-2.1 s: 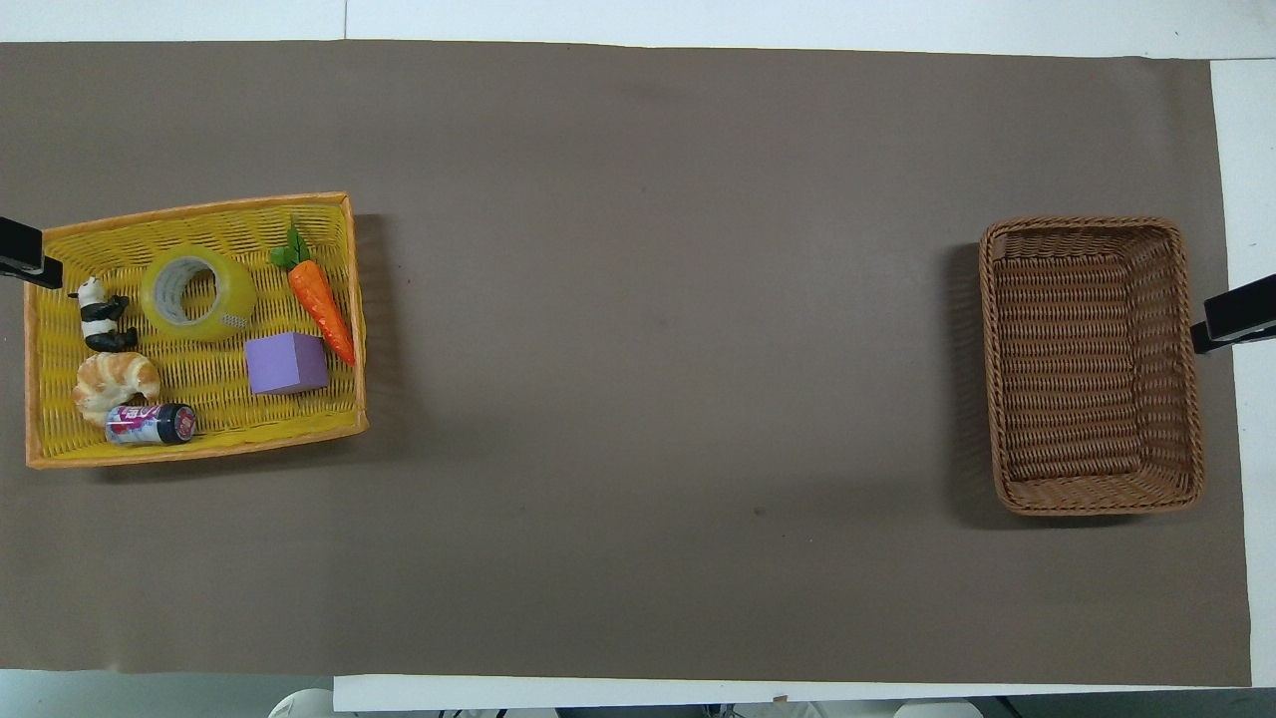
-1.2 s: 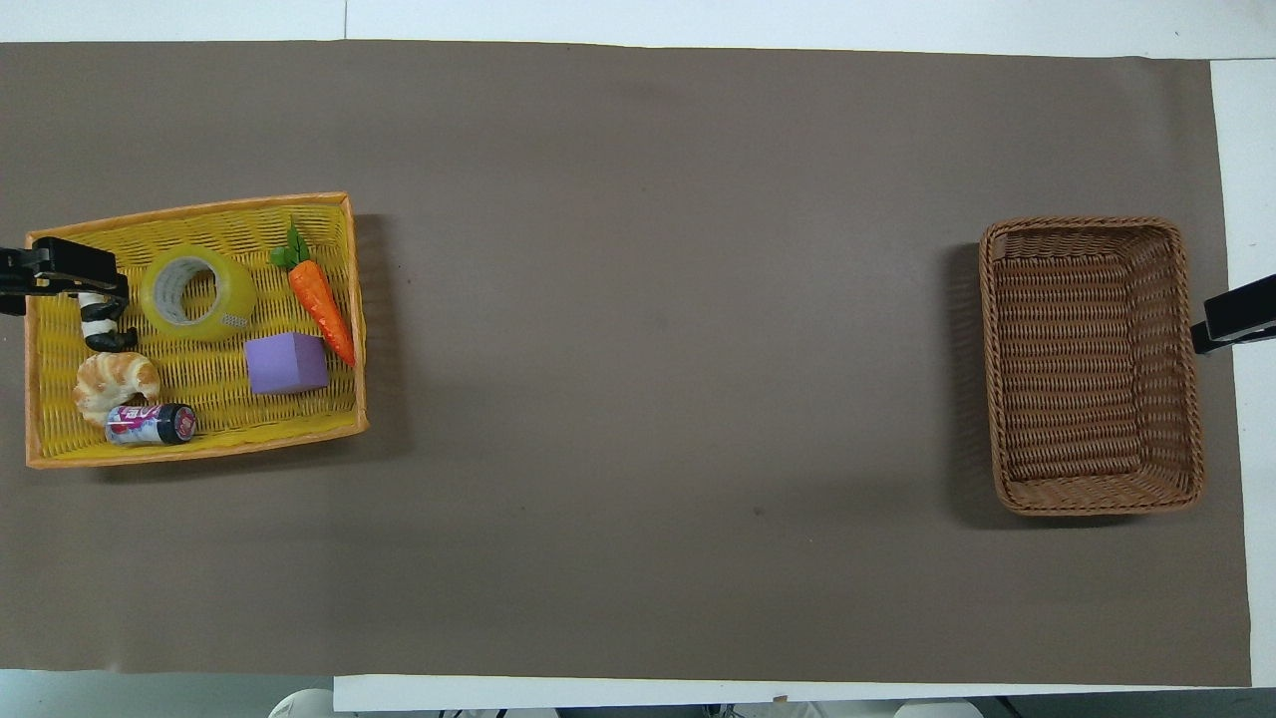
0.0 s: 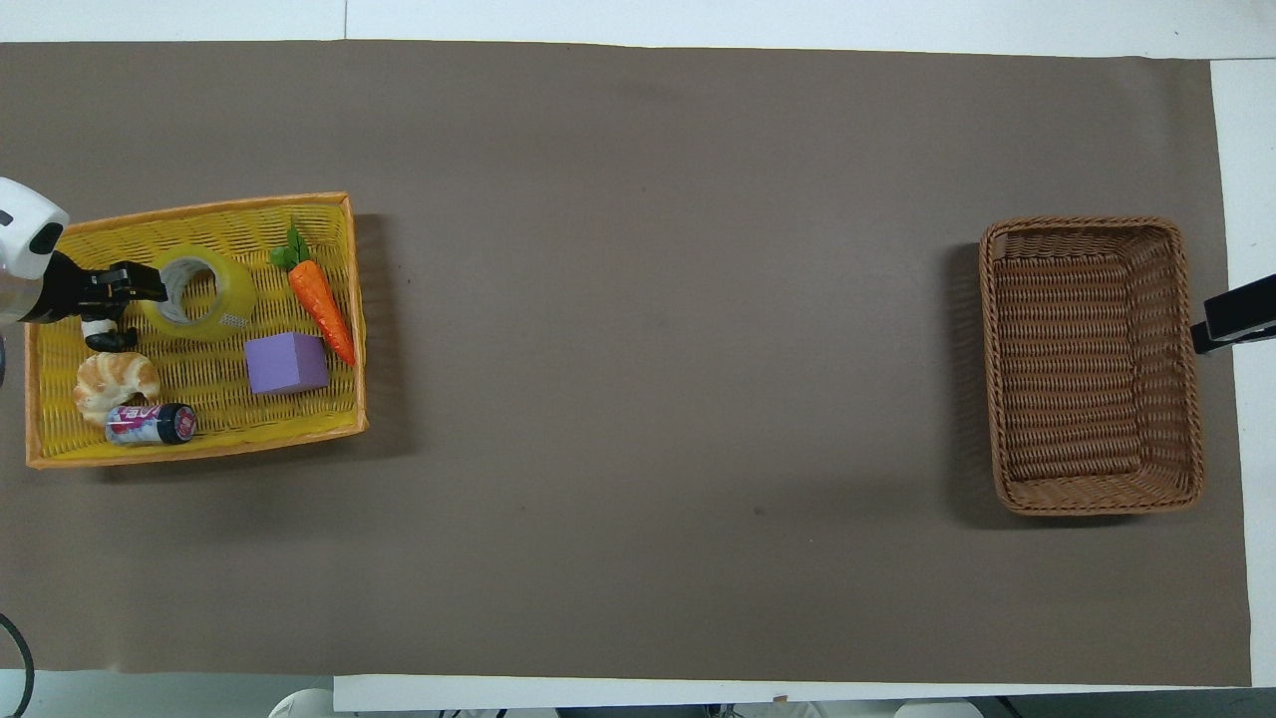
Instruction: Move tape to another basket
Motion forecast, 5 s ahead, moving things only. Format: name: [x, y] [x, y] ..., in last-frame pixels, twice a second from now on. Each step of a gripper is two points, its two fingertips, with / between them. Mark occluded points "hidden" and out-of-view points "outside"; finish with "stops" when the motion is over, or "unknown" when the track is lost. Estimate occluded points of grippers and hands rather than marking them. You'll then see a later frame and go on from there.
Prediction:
yellow tape roll: [197, 293] [197, 293] [197, 293] [196, 263] [326, 237] [511, 262] [542, 273] [540, 273] [538, 278] [538, 285] [534, 288]
robot's left gripper: [165, 292]/[108, 307] [187, 301]/[133, 310] [189, 308]/[167, 312] [164, 278]/[147, 281] [327, 234]/[310, 240] [518, 294]/[499, 299] [518, 288]/[500, 293] [517, 289]/[499, 294] [516, 295]/[498, 300] stops
robot's right gripper: outside/[1201, 340] outside/[1201, 340] outside/[1201, 340] outside/[1201, 340] outside/[1202, 340] outside/[1183, 329] [963, 273]/[919, 253] [736, 255]/[693, 225] [638, 292]/[597, 256] [617, 299]/[577, 266] [599, 296]/[574, 276]

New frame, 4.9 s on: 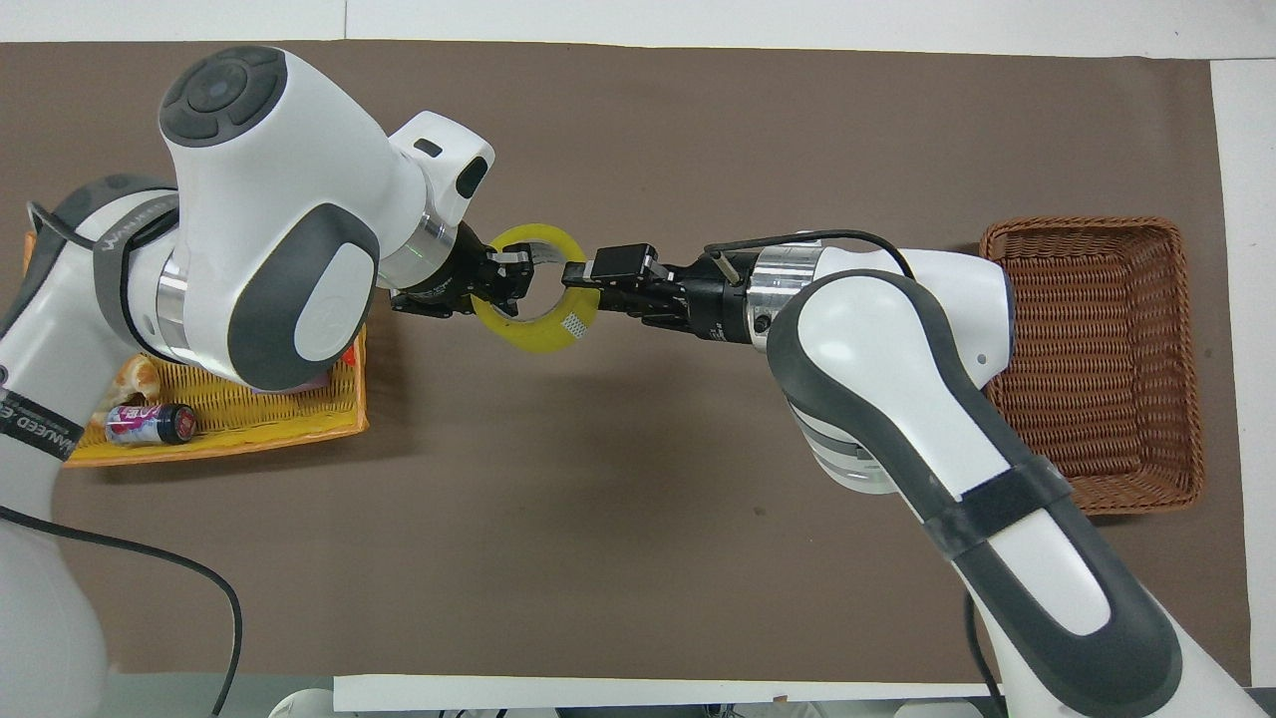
yellow tape roll: [534, 287] [533, 291] [549, 297] [731, 278] [1029, 317] [1104, 357] [1074, 382] [1094, 371] stops
robot's left gripper: [513, 304]/[494, 309] [514, 304]/[492, 310] [397, 247]/[309, 280] [87, 235]/outside [55, 237]/outside [33, 245]/outside [34, 247]/outside [39, 244]/outside [52, 264]/outside stops
robot's right gripper: [599, 296]/[574, 276] [598, 298]/[573, 278] [608, 303]/[581, 285] [791, 271]/[766, 265] [1109, 305]/[1099, 302] [1150, 350]/[1144, 346] [1116, 368]/[1106, 369] [1181, 324]/[1143, 343] outside/[1201, 325] outside/[1227, 338] outside/[1233, 334]

